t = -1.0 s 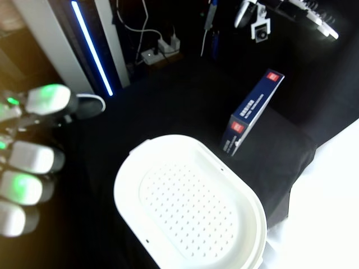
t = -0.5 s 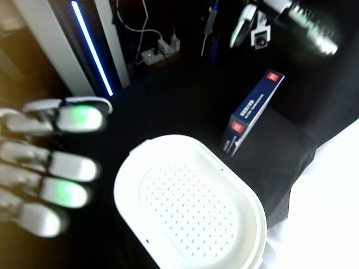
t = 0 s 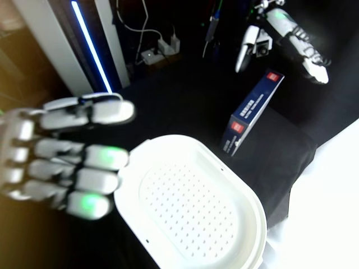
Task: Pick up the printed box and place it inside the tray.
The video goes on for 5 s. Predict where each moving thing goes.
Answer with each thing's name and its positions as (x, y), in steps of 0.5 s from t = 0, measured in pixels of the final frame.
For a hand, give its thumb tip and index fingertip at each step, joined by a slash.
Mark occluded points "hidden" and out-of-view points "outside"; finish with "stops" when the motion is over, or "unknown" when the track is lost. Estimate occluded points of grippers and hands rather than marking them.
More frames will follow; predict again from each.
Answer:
blue and white printed calculator box: (252, 112) (252, 112) (256, 102) (260, 91) (253, 84) (229, 80) (206, 88) (183, 103) (187, 109) (187, 112) (178, 120)
left robot hand: (120, 99)/(134, 111) (126, 98)/(149, 106) (127, 97)/(150, 105) (127, 96)/(150, 104) (132, 94)/(157, 104) (141, 92)/(173, 108) (148, 94)/(187, 118) (154, 98)/(201, 132) (162, 111)/(205, 136) (160, 113)/(200, 137) (143, 121)/(180, 147)
right robot hand: (237, 71)/(321, 82) (231, 87)/(307, 111) (239, 80)/(296, 100) (247, 74)/(286, 89) (247, 65)/(274, 80) (237, 53)/(259, 77) (220, 55)/(241, 88) (200, 67)/(219, 108) (203, 73)/(222, 114) (207, 73)/(232, 120) (214, 71)/(260, 111)

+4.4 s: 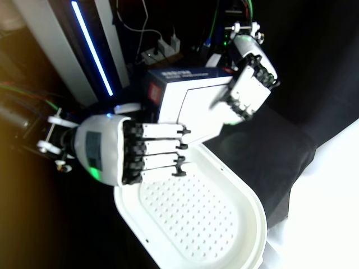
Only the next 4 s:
blue and white printed calculator box: (189, 110) (180, 119) (171, 127) (173, 142) (197, 181) (208, 199) (204, 191) (205, 194) (205, 194)
left robot hand: (163, 112)/(204, 135) (146, 119)/(184, 145) (129, 127)/(164, 154) (127, 132)/(151, 163) (138, 119)/(114, 170) (143, 112)/(91, 174) (140, 108)/(103, 163) (135, 100)/(126, 137) (132, 98)/(131, 122)
right robot hand: (205, 73)/(226, 122) (212, 71)/(254, 113) (219, 69)/(282, 104) (222, 69)/(298, 98) (221, 71)/(293, 99) (219, 73)/(291, 100) (216, 72)/(288, 98) (213, 61)/(290, 82) (213, 47)/(298, 61)

